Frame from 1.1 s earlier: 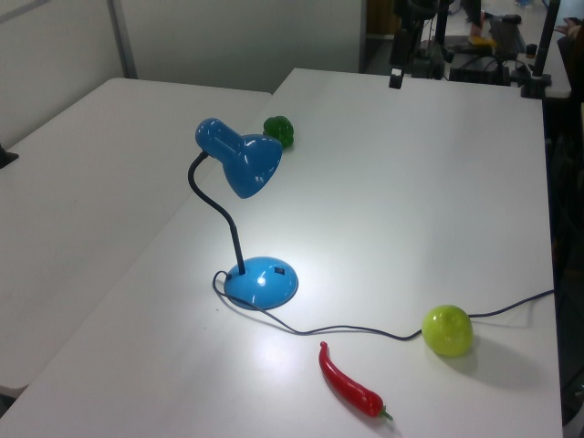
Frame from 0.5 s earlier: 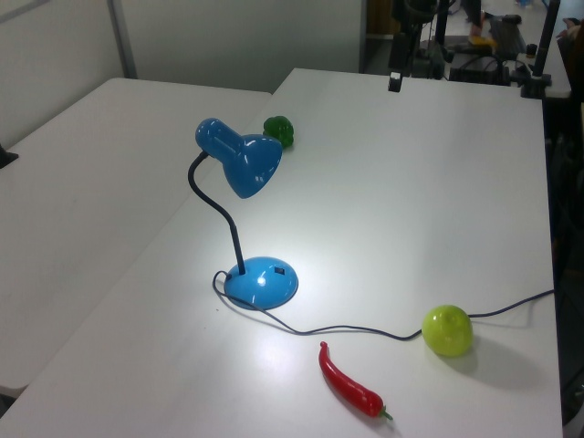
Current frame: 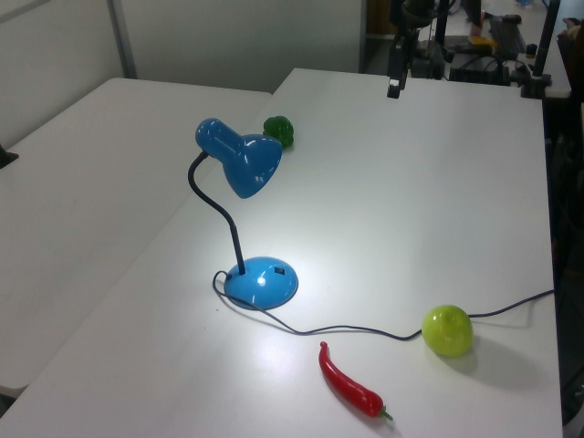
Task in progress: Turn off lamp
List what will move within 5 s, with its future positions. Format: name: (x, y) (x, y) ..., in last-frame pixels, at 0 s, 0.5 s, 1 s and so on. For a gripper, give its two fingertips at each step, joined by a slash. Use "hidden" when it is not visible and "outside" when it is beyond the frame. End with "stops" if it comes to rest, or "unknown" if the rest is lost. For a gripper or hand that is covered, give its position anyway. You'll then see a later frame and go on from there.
gripper: (399, 89)/(393, 98) (397, 107)/(396, 109) (390, 142)/(390, 142) (358, 184)/(358, 184) (331, 217)/(331, 217) (304, 242)/(304, 242) (288, 256)/(288, 257) (282, 263)/(282, 264) (280, 266)/(280, 266) (280, 267)/(280, 268) (282, 270)/(282, 271)

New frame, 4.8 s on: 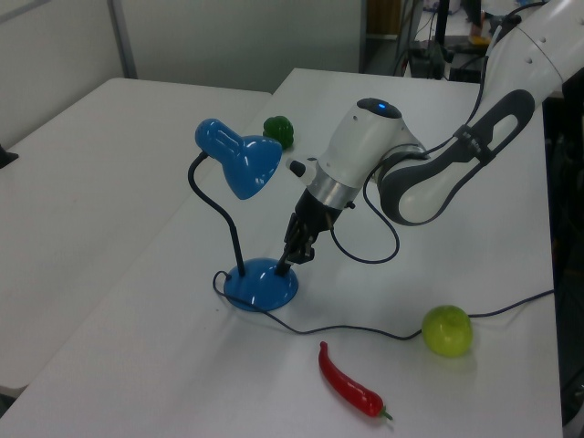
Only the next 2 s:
gripper: (281, 270)/(281, 270) (288, 273)/(288, 274) (342, 254)/(345, 269) (404, 174)/(410, 201) (438, 97)/(435, 116)

